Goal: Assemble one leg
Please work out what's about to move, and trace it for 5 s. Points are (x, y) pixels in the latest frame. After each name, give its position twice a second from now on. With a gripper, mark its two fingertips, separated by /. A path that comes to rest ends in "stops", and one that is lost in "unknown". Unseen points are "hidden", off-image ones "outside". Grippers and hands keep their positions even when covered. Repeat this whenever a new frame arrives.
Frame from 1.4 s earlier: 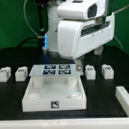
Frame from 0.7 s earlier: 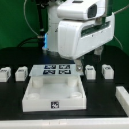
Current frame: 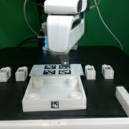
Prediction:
white square tabletop: (55, 93) (55, 93) (55, 93) (55, 93) (55, 93) (55, 93) (55, 93) (54, 93) (53, 93) (64, 95) (81, 99)
robot gripper: (66, 67)/(73, 57) (60, 69)/(66, 59) (55, 72)/(59, 61) (49, 74)/(52, 63) (50, 78)/(52, 67) (50, 82)/(53, 71) (50, 85)/(53, 75) (51, 83)/(52, 79) (50, 82)/(51, 79) (58, 83)/(58, 81) (70, 86)/(70, 83)

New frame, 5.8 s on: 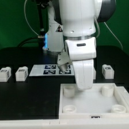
robot gripper: (81, 91)/(81, 87) (84, 92)/(83, 89) (85, 94)/(83, 87) (85, 95)/(82, 83) (84, 91)/(81, 80) (85, 80)/(86, 69) (89, 76)/(108, 68) (96, 71)/(122, 68) (99, 71)/(124, 70) (102, 72)/(126, 71) (103, 73)/(126, 72)

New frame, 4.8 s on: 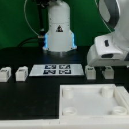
white table leg with tags: (108, 72) (108, 72) (109, 71) (110, 71) (111, 70) (112, 67) (114, 59) (116, 45) (108, 31) (104, 29) (110, 34)
robot gripper: (103, 73)/(126, 72) (103, 73)/(126, 73) (104, 74)/(123, 74) (106, 74)/(119, 74) (107, 73)/(117, 73) (108, 68)/(118, 68) (109, 59)/(121, 58) (111, 43)/(124, 42) (101, 27)/(116, 25) (97, 24)/(113, 21) (101, 28)/(118, 26)

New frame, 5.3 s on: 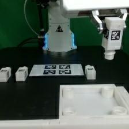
white table leg with tags: (113, 37) (122, 51) (127, 59) (128, 74) (128, 86) (125, 91) (123, 93) (124, 92) (124, 92) (123, 98) (124, 97)
robot gripper: (104, 31)/(122, 29) (113, 45)/(128, 42) (119, 52)/(128, 49) (122, 67)/(128, 63) (123, 79)/(128, 76) (118, 84)/(128, 81) (115, 86)/(128, 83) (117, 86)/(128, 83) (117, 86)/(128, 83) (116, 92)/(128, 89) (109, 95)/(128, 88)

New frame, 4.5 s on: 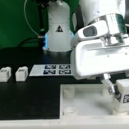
white table leg with tags: (123, 98) (124, 97) (124, 97) (124, 97) (124, 97) (123, 97) (120, 97) (120, 97) (124, 99) stops
robot gripper: (116, 92)/(128, 89) (109, 95)/(128, 88) (111, 94)/(128, 88) (113, 93)/(128, 87) (111, 94)/(128, 87) (110, 94)/(128, 89) (112, 90)/(128, 94) (113, 87)/(126, 98) (116, 88)/(128, 102) (111, 88)/(128, 96) (107, 93)/(128, 90)

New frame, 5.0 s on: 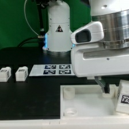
white table leg with tags: (125, 99) (124, 99) (123, 99) (123, 99) (123, 99) (123, 99) (123, 99) (121, 99) (120, 99) (122, 99) (122, 99)
robot gripper: (107, 93)/(128, 90) (113, 90)/(126, 93) (118, 88)/(122, 95) (119, 86)/(122, 98) (113, 86)/(126, 98) (107, 91)/(128, 92) (109, 94)/(128, 90) (112, 92)/(128, 94) (114, 89)/(126, 97) (115, 89)/(126, 100) (110, 92)/(128, 95)

